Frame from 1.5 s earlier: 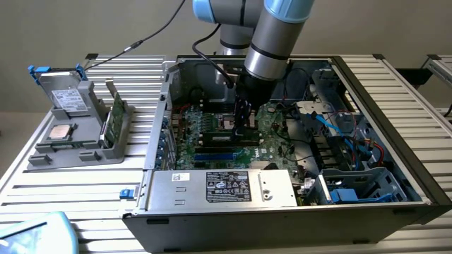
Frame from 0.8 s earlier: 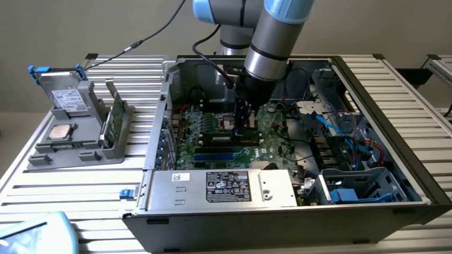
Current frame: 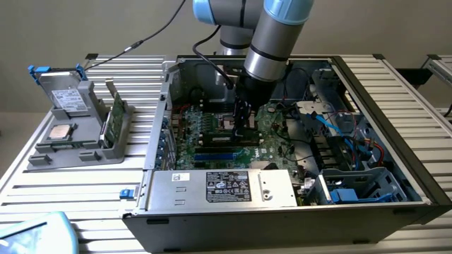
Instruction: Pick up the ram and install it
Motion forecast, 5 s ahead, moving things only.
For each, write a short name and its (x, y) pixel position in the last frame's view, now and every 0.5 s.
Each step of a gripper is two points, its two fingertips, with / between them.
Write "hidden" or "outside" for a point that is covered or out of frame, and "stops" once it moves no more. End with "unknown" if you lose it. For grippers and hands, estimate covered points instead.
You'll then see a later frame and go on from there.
gripper: (234, 139)/(234, 140) (234, 138)/(235, 141) (233, 135)/(235, 143) (232, 128)/(234, 137) stops

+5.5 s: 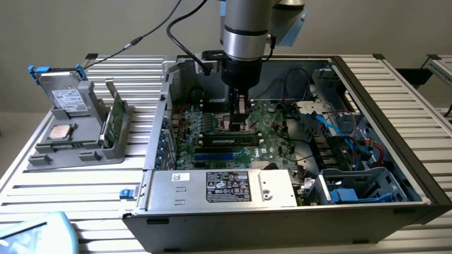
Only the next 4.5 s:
gripper: (234, 129)/(234, 129) (234, 129)/(234, 129) (234, 129)/(234, 129) (234, 129)/(234, 129) (233, 129)/(233, 129) (233, 129)/(233, 129) (234, 130)/(234, 130) (241, 131)/(241, 131) (243, 133)/(243, 134) (244, 135)/(244, 135)

